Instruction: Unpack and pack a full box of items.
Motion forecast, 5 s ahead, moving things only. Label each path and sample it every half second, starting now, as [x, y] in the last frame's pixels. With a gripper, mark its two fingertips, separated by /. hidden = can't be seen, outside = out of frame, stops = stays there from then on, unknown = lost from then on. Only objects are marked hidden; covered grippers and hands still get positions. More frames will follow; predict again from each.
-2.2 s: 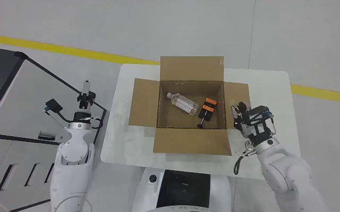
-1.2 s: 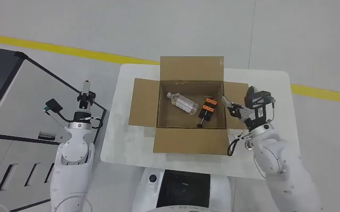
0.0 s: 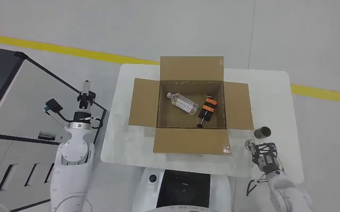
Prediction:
round metal flange: [250, 145] [250, 143] [250, 142] [244, 129] stops
robot's right gripper: [249, 147]/[263, 145] [248, 145]/[260, 143] [248, 143]/[255, 142] [252, 142]/[253, 142] [270, 126]/[270, 126] [243, 118]/[244, 118] [244, 128]/[244, 128] [250, 128]/[251, 128] [288, 131]/[290, 131] [264, 134]/[281, 130] [265, 132]/[273, 130]

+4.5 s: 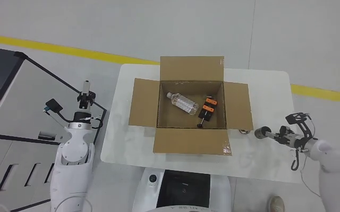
gray metal cylinder: [262, 132] [263, 133] [263, 133] [271, 122] [255, 114] [218, 111] [180, 109] [176, 114] [172, 110] stops
robot's right gripper: [264, 134]/[281, 130] [265, 132]/[273, 130] [263, 133]/[268, 132] [270, 128]/[270, 128] [246, 100]/[247, 100] [241, 102]/[242, 102] [182, 105]/[182, 105] [180, 116]/[181, 115] [171, 104]/[176, 96] [246, 101]/[252, 95] [259, 117]/[270, 114]

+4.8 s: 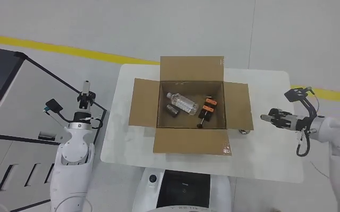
round metal flange: [244, 129] [244, 129] [244, 129] [245, 129] [245, 129] [246, 129] [249, 129] [255, 128] [250, 118] [238, 103] [226, 89]
robot's right gripper: [260, 117]/[269, 114] [247, 115]/[254, 115] [245, 119]/[267, 120] [243, 127]/[255, 127] [240, 127]/[252, 126] [241, 128]/[252, 128] [244, 129]/[248, 129] [254, 126]/[259, 126] [265, 121]/[271, 121] [269, 96]/[276, 95] [225, 86]/[230, 83]

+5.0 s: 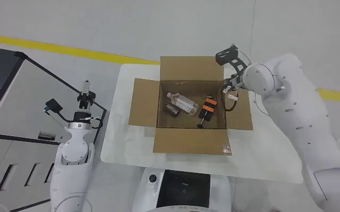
round metal flange: [226, 89] [213, 103] [199, 118] [195, 124] stops
robot's left gripper: [89, 91]/[86, 81] [89, 91]/[86, 81] [89, 91]/[86, 81] [89, 92]/[86, 81] [97, 92]/[102, 83] [118, 107]/[126, 99] [131, 108]/[135, 97] [140, 105]/[138, 93] [149, 108]/[146, 95] [159, 110]/[159, 98] [156, 106]/[155, 95]
robot's right gripper: [225, 86]/[230, 83] [197, 119]/[200, 116] [189, 124]/[199, 117] [207, 96]/[218, 90] [254, 93]/[272, 91] [270, 107]/[286, 114] [262, 114]/[273, 118] [246, 108]/[253, 112] [247, 99]/[250, 103] [237, 90]/[238, 95] [248, 93]/[249, 101]

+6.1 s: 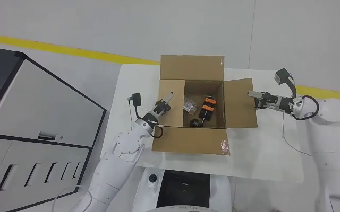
robot's left gripper: [167, 104]/[172, 92] [173, 104]/[182, 94] [174, 104]/[189, 97] [174, 103]/[189, 96] [147, 87]/[154, 74] [123, 92]/[124, 76] [118, 108]/[120, 92] [119, 117]/[123, 102] [125, 123]/[132, 111] [125, 123]/[132, 111] [130, 128]/[134, 112]
robot's right gripper: [248, 92]/[250, 102] [248, 92]/[250, 102] [248, 92]/[250, 102] [248, 92]/[250, 102] [246, 85]/[241, 92] [215, 88]/[215, 95] [193, 102]/[203, 103] [190, 97]/[199, 98] [223, 71]/[218, 76] stops

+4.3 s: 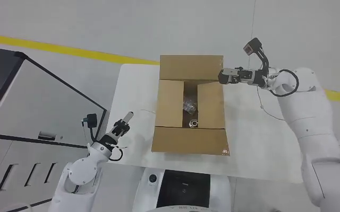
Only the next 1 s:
robot's left gripper: [125, 123]/[132, 111] [127, 120]/[131, 106] [128, 140]/[135, 126]

